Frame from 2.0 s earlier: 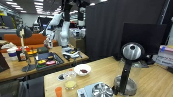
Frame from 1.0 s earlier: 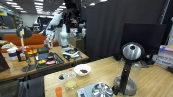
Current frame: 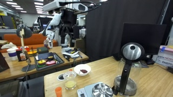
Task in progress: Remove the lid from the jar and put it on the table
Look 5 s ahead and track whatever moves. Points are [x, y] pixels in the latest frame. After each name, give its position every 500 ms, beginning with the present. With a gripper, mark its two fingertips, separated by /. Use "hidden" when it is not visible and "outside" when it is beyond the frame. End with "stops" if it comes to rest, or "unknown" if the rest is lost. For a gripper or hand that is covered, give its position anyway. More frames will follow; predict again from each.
black robot gripper: [63, 43]/[72, 47] [58, 51]/[67, 55] [59, 54]/[67, 58] [61, 64]/[67, 69] [63, 65]/[68, 71] [67, 67]/[70, 73] [71, 69]/[73, 75] [71, 69]/[73, 75] [70, 70]/[71, 76] [69, 72]/[70, 77] [70, 74]/[70, 77]

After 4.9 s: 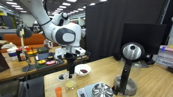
clear glass lid: [70, 75] [69, 75] [70, 74] [70, 73] [69, 75] [65, 83] [60, 93] hidden hidden hidden hidden
black robot gripper: [70, 74]/[70, 78] [70, 73]/[71, 76] [71, 72]/[71, 75] [71, 72]/[71, 74] [70, 73]/[70, 75] [66, 81]/[65, 83] [60, 91]/[59, 94] outside outside outside outside

